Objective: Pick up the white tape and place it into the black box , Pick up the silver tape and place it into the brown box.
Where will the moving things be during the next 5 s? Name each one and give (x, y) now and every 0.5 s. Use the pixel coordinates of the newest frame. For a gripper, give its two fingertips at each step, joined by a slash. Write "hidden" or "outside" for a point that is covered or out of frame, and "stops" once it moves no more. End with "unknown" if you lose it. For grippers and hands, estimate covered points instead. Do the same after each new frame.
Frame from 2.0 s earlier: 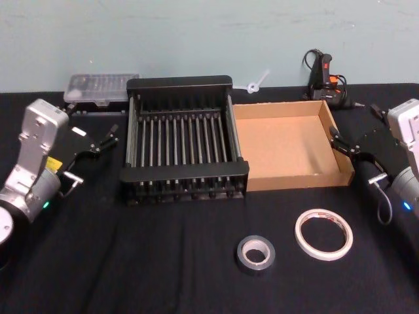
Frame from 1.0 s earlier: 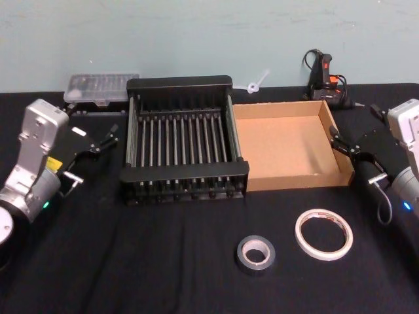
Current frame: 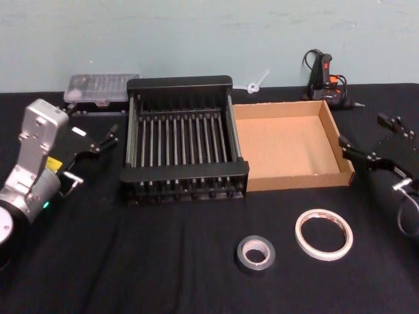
robot's right gripper: (341, 137)/(378, 118) (340, 175)/(373, 154) (329, 203)/(360, 184) (326, 218)/(355, 199) (325, 222)/(354, 203) (325, 225)/(353, 205) (324, 226)/(353, 206) (325, 226)/(352, 206) (331, 221)/(346, 210) (339, 217)/(342, 215) (339, 217)/(342, 215)

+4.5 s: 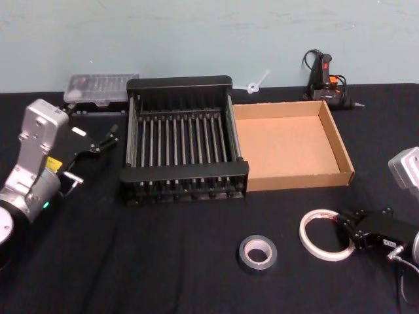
white tape roll: (327, 235) (326, 231) (325, 226) (323, 190) (313, 154) (282, 136) (250, 122) (219, 122) (213, 122) (201, 149) (202, 161)
robot's right gripper: (339, 217)/(342, 215) (339, 217)/(342, 215) (337, 208)/(340, 206) (337, 171)/(340, 169) (325, 136)/(329, 133) (298, 114)/(301, 112) (261, 103)/(265, 100) (230, 103)/(233, 100) (222, 102)/(225, 99) (220, 104)/(226, 98) (213, 109)/(231, 92)

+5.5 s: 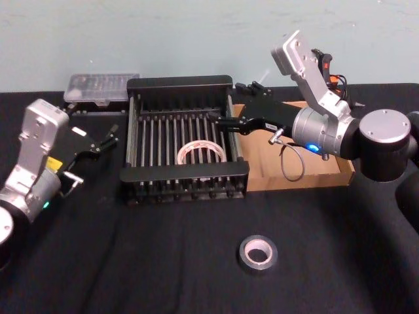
robot's right gripper: (210, 113)/(236, 88) (229, 109)/(257, 83) (262, 140)/(289, 113) (275, 185)/(300, 157) (269, 223)/(290, 193) (263, 244)/(283, 214) (258, 250)/(277, 220) (256, 253)/(275, 223) (253, 250)/(272, 222) stops

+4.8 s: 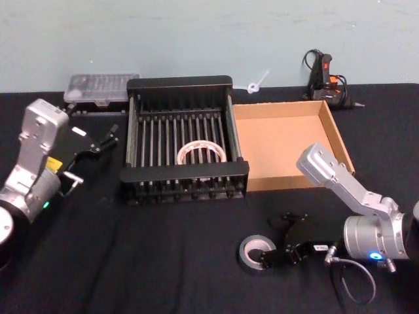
silver tape roll: (258, 254) (258, 254) (258, 254) (260, 254) (262, 250) (269, 225) (290, 164) (300, 138) (300, 135) (299, 139) (297, 150)
robot's right gripper: (252, 253)/(271, 225) (252, 253)/(272, 224) (255, 248)/(268, 229) (261, 241)/(265, 235) (262, 241)/(265, 235) (269, 213)/(273, 208) (297, 146)/(303, 142) (306, 125)/(311, 122) (305, 127)/(311, 124) (304, 127)/(312, 123) (296, 130)/(317, 119)

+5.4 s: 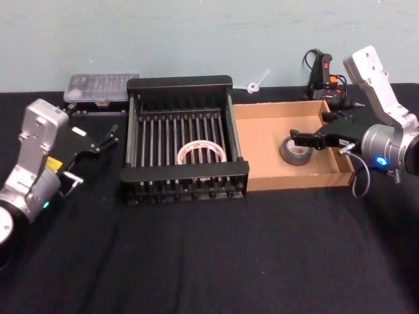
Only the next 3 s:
robot's right gripper: (292, 132)/(322, 117) (295, 125)/(326, 110) (322, 112)/(362, 98) (326, 127)/(366, 114) stops

